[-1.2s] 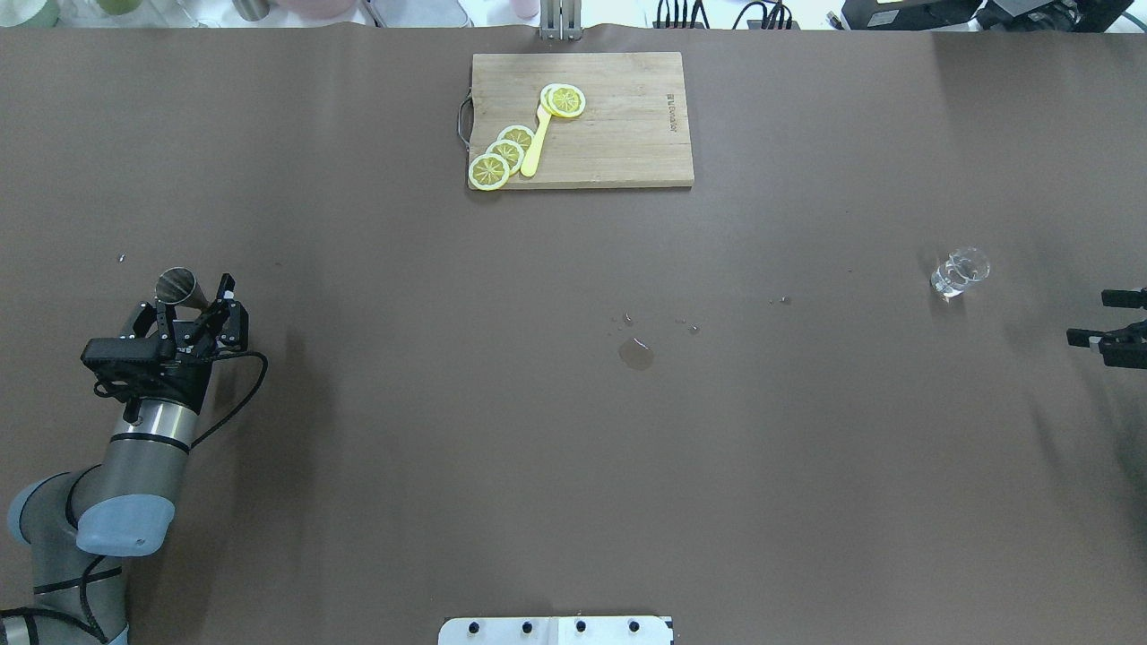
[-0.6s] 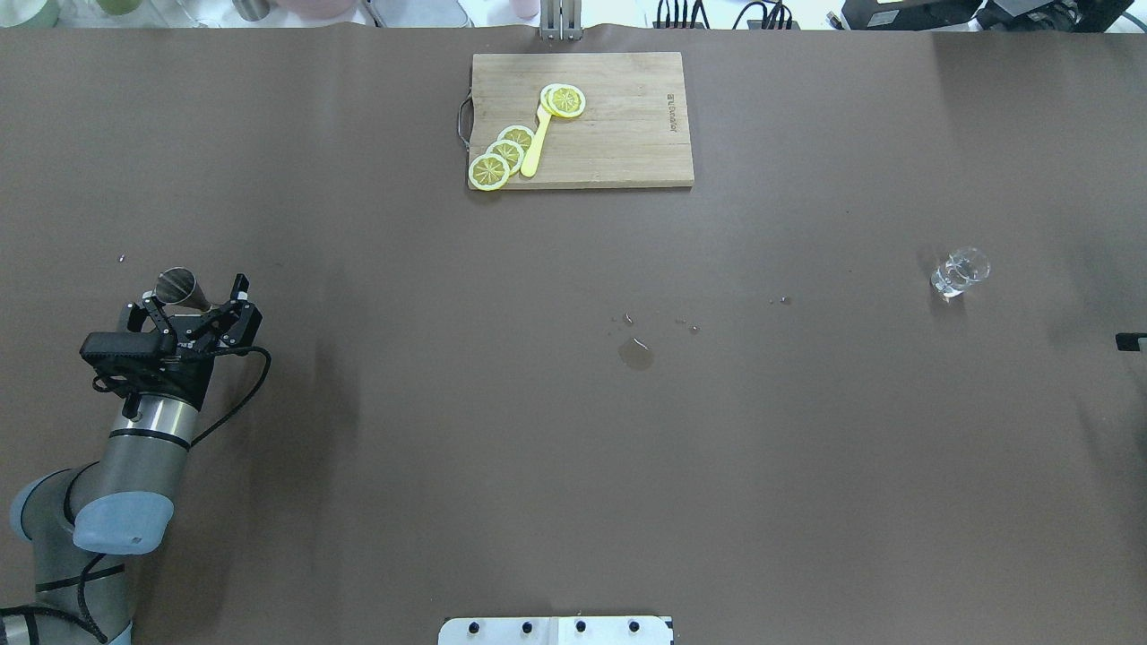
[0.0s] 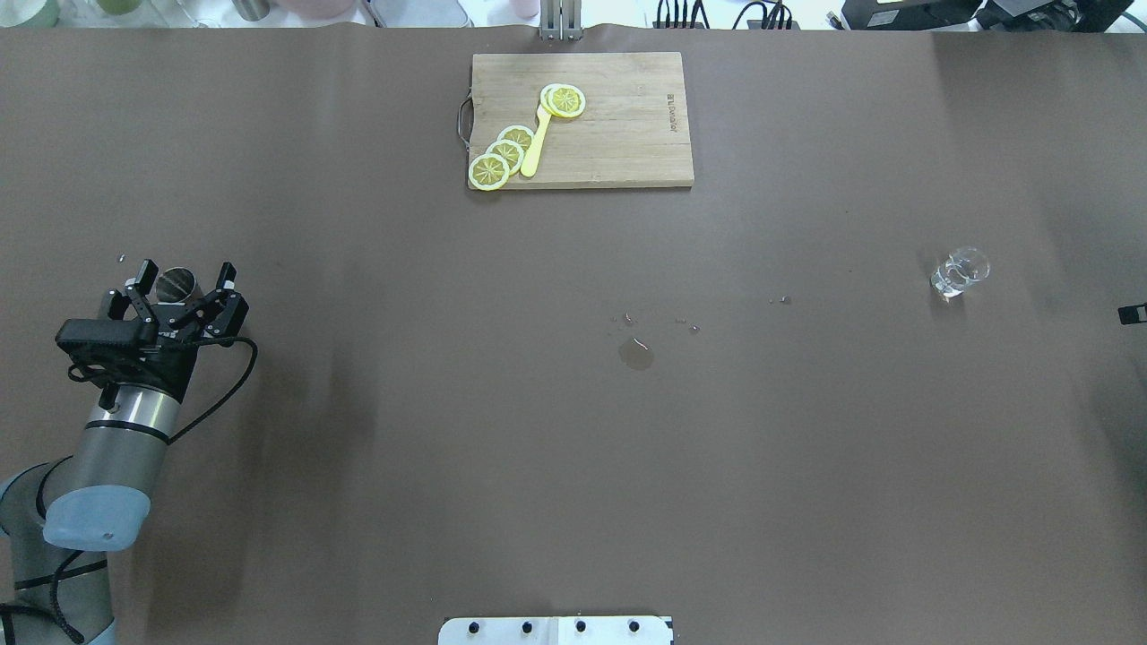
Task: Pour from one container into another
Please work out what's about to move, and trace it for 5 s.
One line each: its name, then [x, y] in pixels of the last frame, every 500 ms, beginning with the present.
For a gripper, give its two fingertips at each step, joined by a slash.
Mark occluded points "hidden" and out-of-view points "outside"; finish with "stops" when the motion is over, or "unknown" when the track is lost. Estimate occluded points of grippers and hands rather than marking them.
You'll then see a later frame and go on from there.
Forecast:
robot's left gripper: [158, 264]/[230, 267] [153, 257]/[226, 263] [189, 242]/[256, 254] [219, 246]/[283, 262] [230, 170]/[296, 195] [170, 100]/[243, 136] [149, 74]/[221, 112] [82, 97]/[149, 128] outside/[2, 173] outside outside
robot's right gripper: [1120, 318]/outside outside outside outside outside outside outside outside stops

